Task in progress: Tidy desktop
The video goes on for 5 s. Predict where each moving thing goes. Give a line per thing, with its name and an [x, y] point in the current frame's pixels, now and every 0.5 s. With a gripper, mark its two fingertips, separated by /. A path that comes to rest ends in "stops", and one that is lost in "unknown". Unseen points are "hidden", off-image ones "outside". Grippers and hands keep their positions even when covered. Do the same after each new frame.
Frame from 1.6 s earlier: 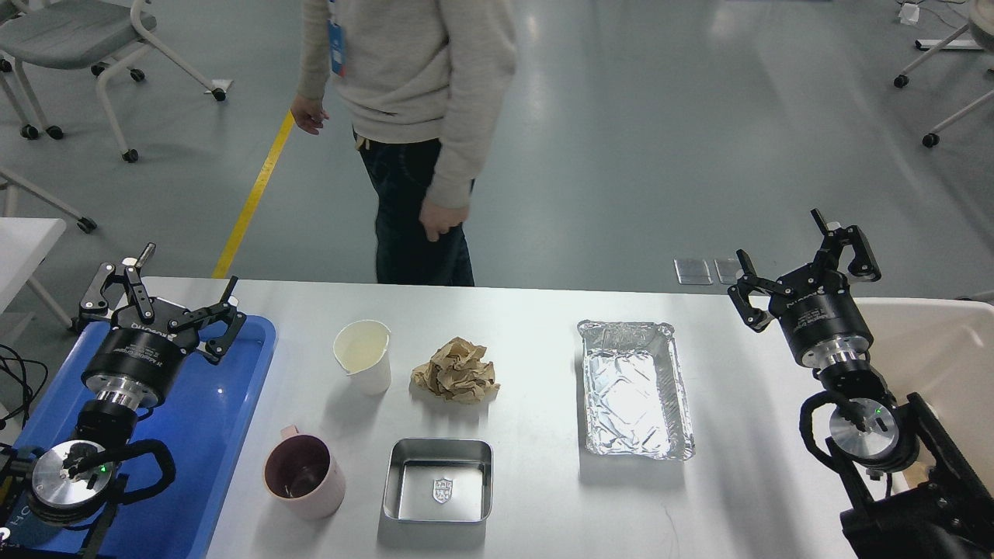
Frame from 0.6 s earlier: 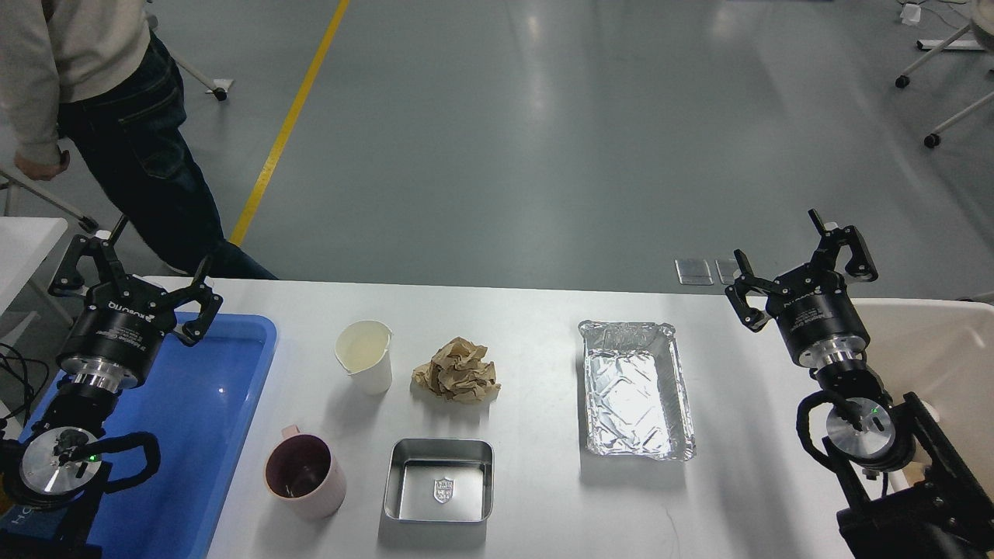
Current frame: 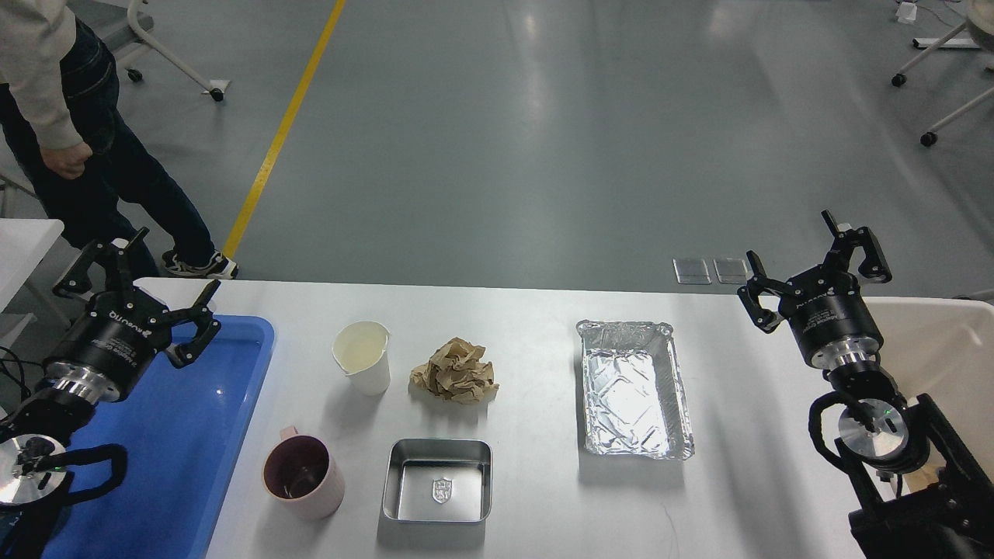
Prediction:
pink mug: [304, 474] [304, 474] [304, 474] [304, 474] [304, 474] [304, 474] [304, 474] [303, 475] [307, 478] [309, 472] [222, 435]
robot's left gripper: [88, 225]/[142, 283] [0, 281]/outside [87, 279]/[56, 326] [91, 309]/[53, 355] [113, 340]/[64, 376] [218, 400]/[170, 426] [267, 443]/[225, 462] [283, 469]/[263, 479] [276, 480]/[273, 482] [273, 475]/[273, 475] [153, 416]/[153, 416]
robot's right gripper: [818, 208]/[750, 245] [809, 213]/[743, 251] [820, 215]/[754, 254] [818, 222]/[753, 260] [816, 228]/[752, 267] [814, 229]/[750, 268] [812, 233]/[749, 272] [815, 236]/[751, 274] [820, 240]/[755, 278] [819, 239]/[753, 276] [812, 240]/[747, 278]

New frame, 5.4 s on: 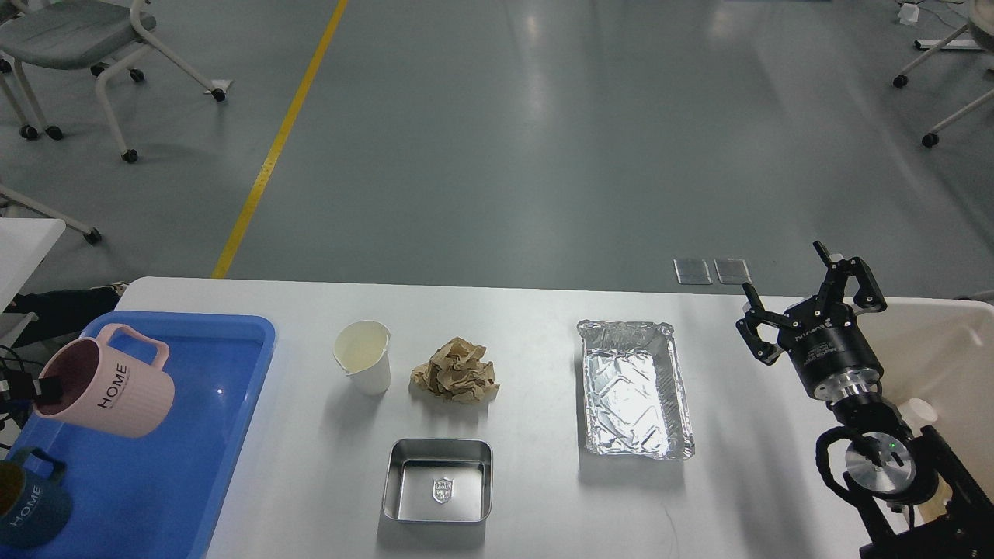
pink mug: [107, 384] [90, 442] [115, 478] [122, 491] [137, 494] stops
robot's left gripper: [56, 383]/[56, 383] [36, 446]/[35, 446] [65, 480]/[64, 481] [72, 494]/[69, 496] [122, 466]/[64, 491] [119, 432]/[60, 449] [117, 325]/[56, 328] [112, 294]/[52, 301] [221, 323]/[178, 343] [346, 387]/[306, 406] [387, 432]/[346, 447]

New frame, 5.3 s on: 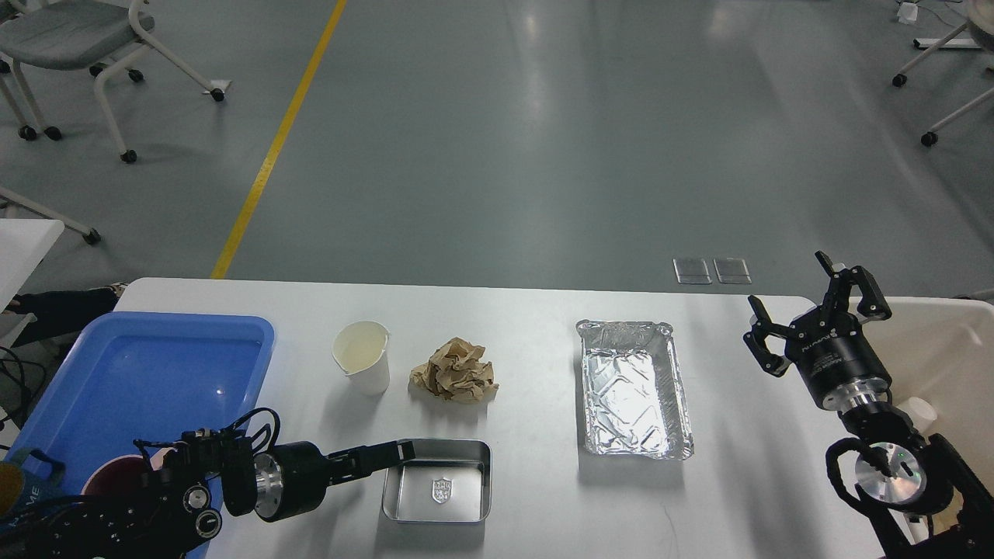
small steel tray: [438, 481] [437, 481] [436, 481] [433, 482] [426, 456] [415, 401] [277, 335] [161, 309] [125, 333] [153, 359] [184, 370]
robot's left gripper: [411, 446]/[370, 457] [409, 461]/[378, 467] [404, 476]/[386, 479] [395, 483]/[393, 483] [396, 468]/[396, 468] [378, 402]/[378, 402] [249, 333]/[249, 333] [107, 314]/[107, 314] [66, 355]/[66, 355] [125, 380]/[124, 381] [153, 372]/[107, 391]

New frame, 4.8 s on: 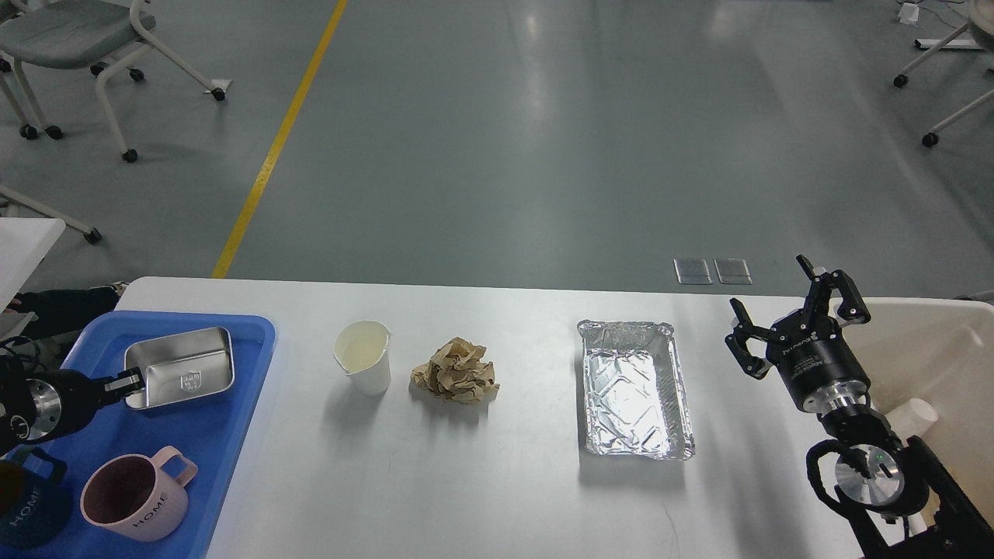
robot's left gripper: [144, 379]/[120, 389] [159, 359]/[105, 388] [85, 212]/[91, 272] [113, 187]/[170, 237] [137, 220]/[200, 264] [123, 253]/[185, 296] [112, 256]/[177, 296] [126, 264]/[191, 301] [125, 273]/[188, 310] [127, 277]/[190, 314] [135, 280]/[196, 318]
robot's right gripper: [792, 253]/[732, 292] [792, 253]/[732, 293] [791, 251]/[731, 291] [758, 261]/[723, 313] [796, 226]/[791, 277] [792, 321]/[831, 347] [890, 339]/[954, 338] [938, 400]/outside [931, 406]/outside [830, 396]/[875, 424] [762, 435]/[789, 484]

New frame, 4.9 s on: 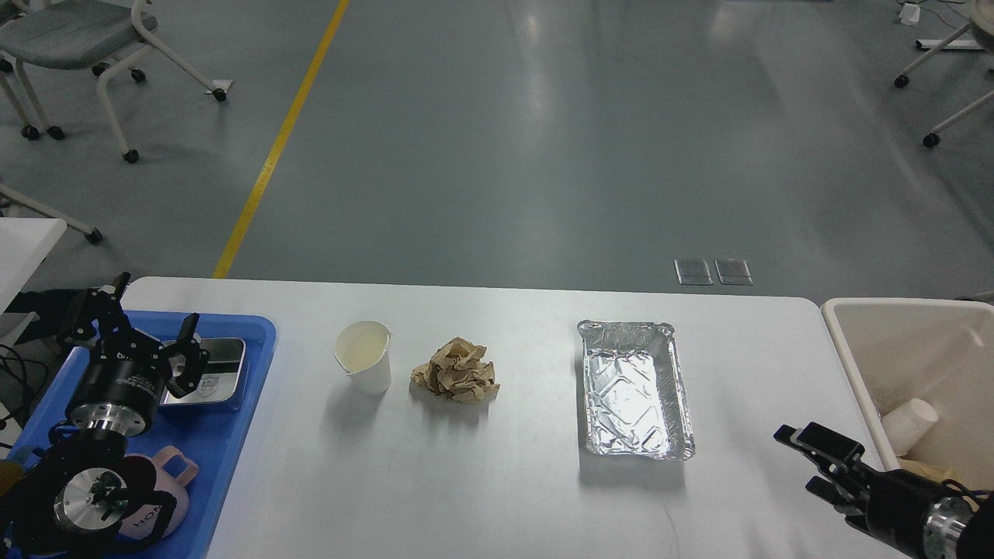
aluminium foil tray: [634, 390] [634, 390] [634, 390] [634, 390] [634, 390] [633, 388] [628, 377] [614, 362] [619, 347] [643, 398] [657, 455]
robot's left gripper: [128, 278]/[190, 315] [143, 283]/[202, 321] [157, 287]/[216, 325] stops
robot's right gripper: [775, 430]/[805, 476] [704, 450]/[721, 504] [636, 411]/[643, 465] [628, 424]/[636, 480] [609, 405]/[614, 461] [619, 411]/[623, 452] [615, 435]/[615, 435] [619, 430]/[619, 430] [651, 405]/[651, 405] [715, 449]/[715, 449] [738, 503]/[738, 503]

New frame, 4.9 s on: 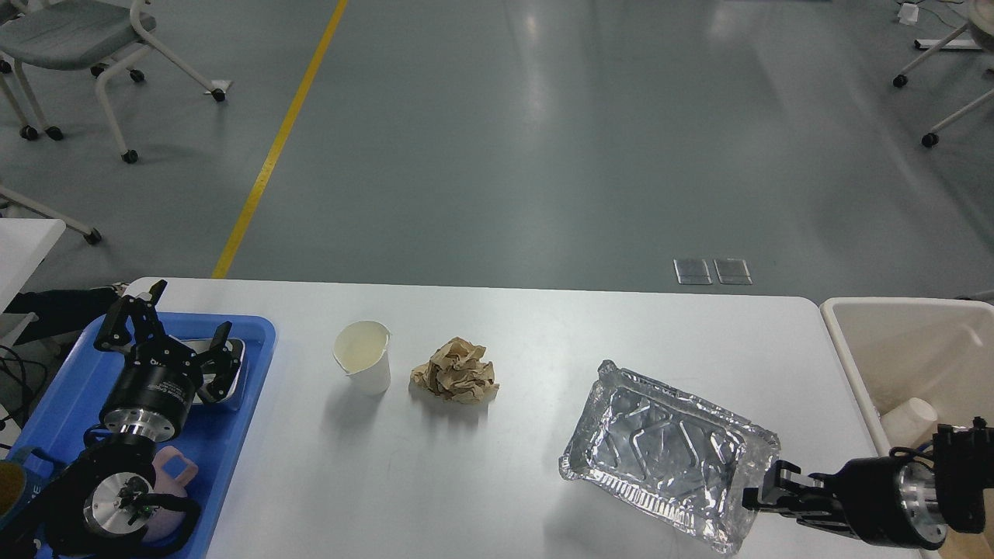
aluminium foil tray: [669, 457] [591, 447] [506, 487] [503, 481] [509, 477] [517, 472] stops
robot's left gripper: [165, 286]/[223, 323] [162, 292]/[220, 330] [158, 298]/[214, 336] [174, 288]/[212, 341] [54, 301]/[42, 360] [62, 327]/[40, 381] [158, 313]/[130, 363] [271, 302]/[238, 343] [315, 327]/[278, 362] [356, 343]/[319, 365] [354, 363]/[341, 370]
robot's right gripper: [737, 500]/[737, 500] [658, 493]/[658, 493] [582, 521]/[582, 521] [578, 510]/[578, 510] [581, 511]/[581, 511] [590, 503]/[590, 503] stops

